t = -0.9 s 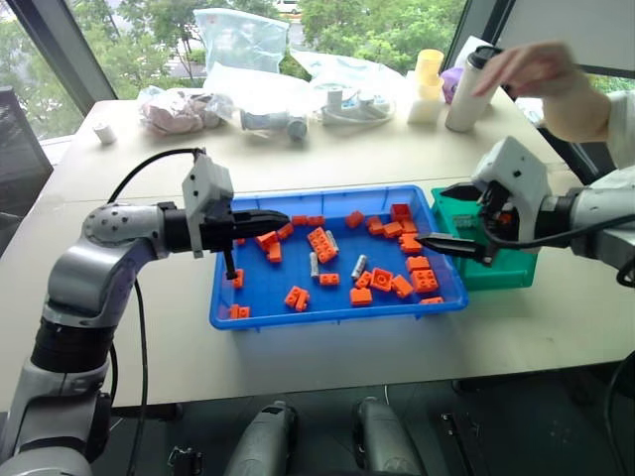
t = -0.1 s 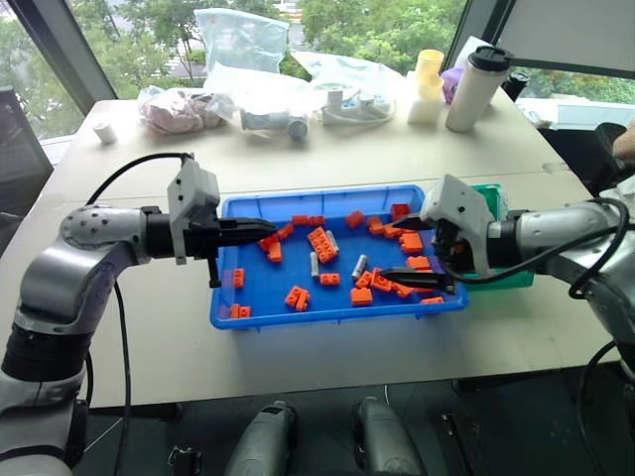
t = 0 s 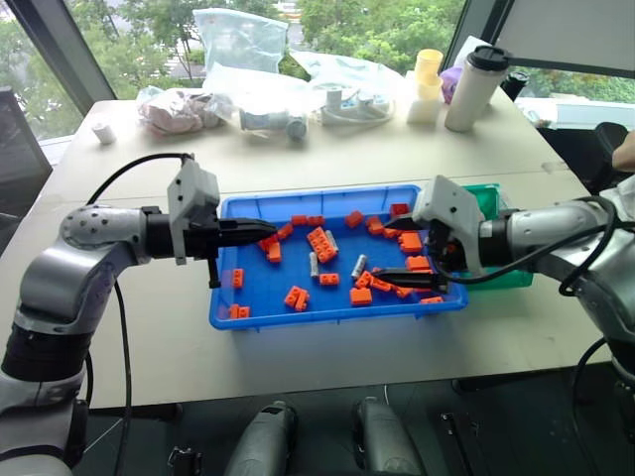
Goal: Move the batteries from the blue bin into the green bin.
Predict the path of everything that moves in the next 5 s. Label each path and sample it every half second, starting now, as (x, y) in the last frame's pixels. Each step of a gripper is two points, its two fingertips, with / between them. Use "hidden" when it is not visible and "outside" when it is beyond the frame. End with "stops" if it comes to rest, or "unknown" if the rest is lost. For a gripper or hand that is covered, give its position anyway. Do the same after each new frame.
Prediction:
silver battery: (314, 264) (314, 264) (313, 258) (312, 253) (339, 225) (398, 235) (458, 246) hidden (473, 247) (473, 247) hidden
long orange brick: (321, 245) (321, 245) (323, 245) (325, 244) (328, 246) (328, 245) (328, 244) (327, 243) (325, 243) (320, 239) (296, 223)
right gripper: (372, 275)/(384, 225) (321, 281)/(325, 234) (316, 273)/(320, 235) (311, 266)/(316, 236) (327, 237)/(332, 208) (344, 227)/(357, 194) (361, 217)/(383, 181) (340, 237)/(358, 205) (315, 262)/(323, 233) (322, 257)/(326, 232) (301, 239)/(309, 214)

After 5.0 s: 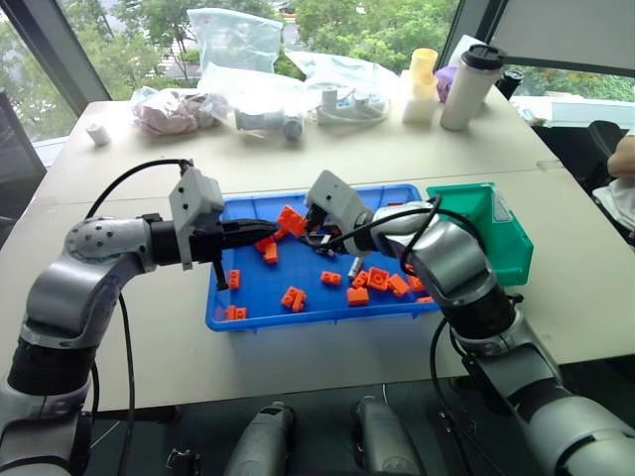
silver battery: hidden (473, 247) (473, 247) (473, 247) (477, 249) (481, 253) hidden hidden hidden hidden (490, 256)
silver battery: (325, 250) hidden hidden (323, 247) (428, 180) hidden hidden hidden hidden hidden hidden
long orange brick: (296, 223) (276, 277) (272, 288) stops
left gripper: (278, 226)/(274, 231) (274, 216)/(270, 222) (275, 214)/(271, 220) (277, 213)/(273, 219) (283, 217)/(279, 222) (293, 219)/(290, 224) (296, 218)/(292, 223) (294, 224)/(290, 229) stops
right gripper: (301, 239)/(309, 214) (256, 284)/(269, 243) (281, 283)/(287, 245) (323, 270)/(320, 239) (431, 193)/(436, 177) (460, 228)/(484, 198) (378, 254)/(402, 218) (350, 278)/(367, 242) (349, 283)/(363, 250) (349, 278)/(360, 254) (472, 188)/(508, 157)

